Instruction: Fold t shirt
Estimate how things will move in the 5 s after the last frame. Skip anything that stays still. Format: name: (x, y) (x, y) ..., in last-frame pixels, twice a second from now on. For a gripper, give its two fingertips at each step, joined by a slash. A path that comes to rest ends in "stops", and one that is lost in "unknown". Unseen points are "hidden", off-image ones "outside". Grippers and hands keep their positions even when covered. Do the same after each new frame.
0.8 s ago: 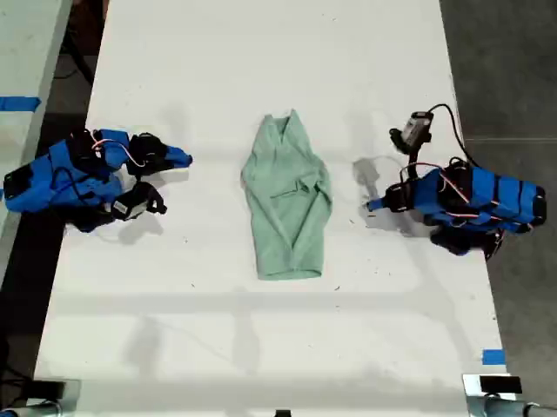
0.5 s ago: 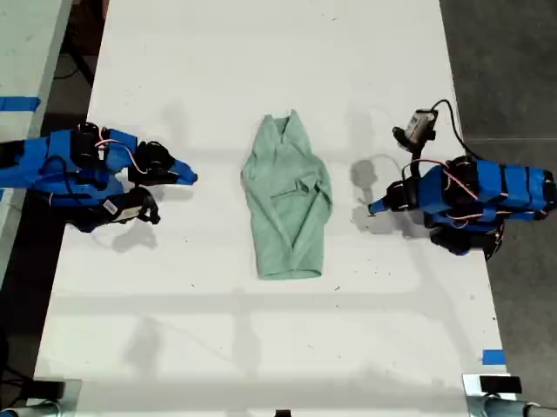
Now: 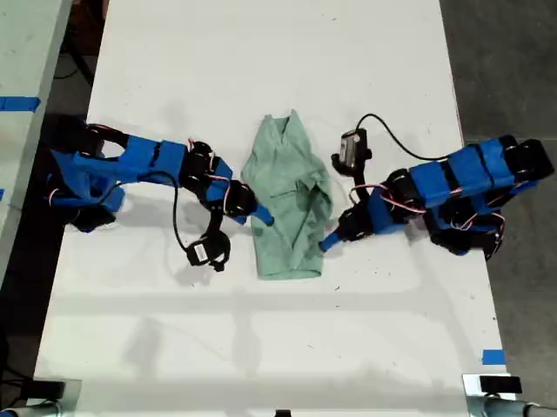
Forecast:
green t-shirt: (287, 197) (284, 198) (282, 198) (282, 198) (280, 203) (279, 187) (283, 168) (285, 163) stops
robot's left gripper: (257, 223)/(273, 224) (250, 257)/(267, 261) (256, 259)/(256, 259) (258, 259)/(258, 259) (261, 259)/(261, 259) (267, 189)/(268, 189) (253, 114)/(260, 113) (235, 106)/(254, 103) (192, 129)/(194, 125) (194, 173)/(195, 171) (193, 173)/(194, 172)
robot's right gripper: (340, 237)/(325, 241) (332, 252)/(317, 257) (338, 254)/(322, 261) (320, 257)/(301, 265) (306, 258)/(304, 259) (296, 199)/(294, 200) (326, 126)/(322, 126) (346, 128)/(317, 130) (377, 172)/(367, 169) (376, 215)/(375, 216) (376, 215)/(375, 215)

